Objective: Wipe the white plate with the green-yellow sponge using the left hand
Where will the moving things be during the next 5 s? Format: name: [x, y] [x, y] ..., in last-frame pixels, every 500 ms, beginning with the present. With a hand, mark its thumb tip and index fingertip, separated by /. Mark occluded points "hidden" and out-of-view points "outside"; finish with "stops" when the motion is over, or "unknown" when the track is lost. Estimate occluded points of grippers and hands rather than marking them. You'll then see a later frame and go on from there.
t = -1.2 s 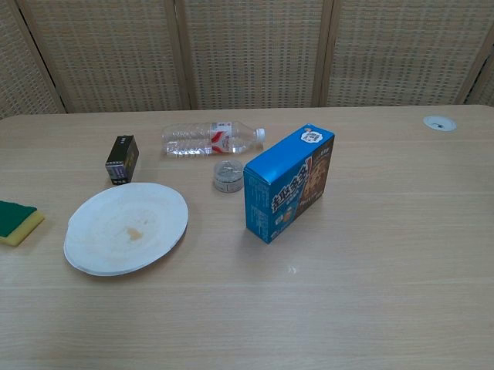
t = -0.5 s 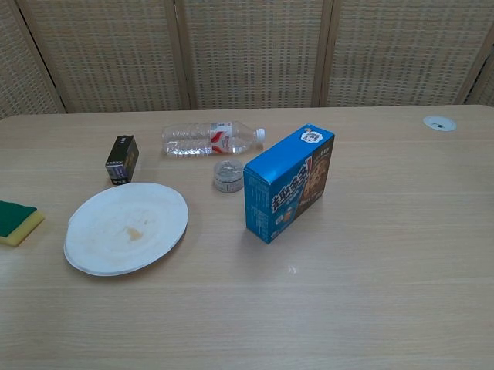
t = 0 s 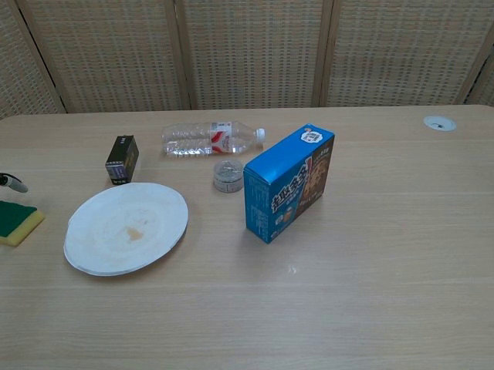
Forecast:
green-yellow sponge: [14, 221] [15, 220] [17, 203] [80, 175] [131, 201] [135, 213] [137, 220] [140, 208] [154, 204] [144, 219] [145, 207]
left robot hand: [0, 235]/[25, 190] [2, 238]/[31, 200] [10, 219]/[29, 186] [79, 188]/[98, 151] [137, 209]/[143, 173] [141, 220]/[144, 184] [145, 227]/[145, 192] [147, 215]/[148, 180] [161, 211]/[163, 177] [151, 226]/[152, 192] [153, 214]/[153, 180]

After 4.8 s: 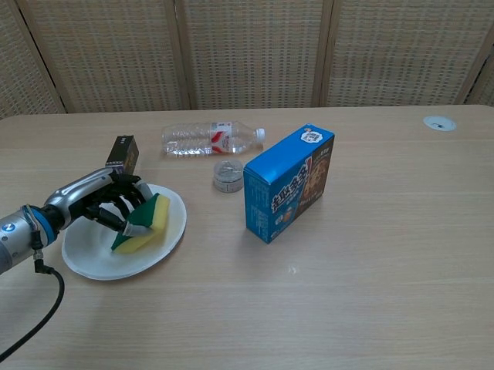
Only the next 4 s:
green-yellow sponge: [142, 224] [148, 187] [151, 208] [151, 222] [143, 199] [136, 219] [136, 220] [62, 157] [11, 205]
left robot hand: [150, 231]/[151, 197] [157, 194]/[156, 160] [160, 215]/[160, 182] [160, 230]/[161, 197] [151, 207]/[151, 172] [144, 227]/[145, 193] [146, 227]/[147, 194] [69, 168]/[77, 135] [8, 220]/[18, 188]

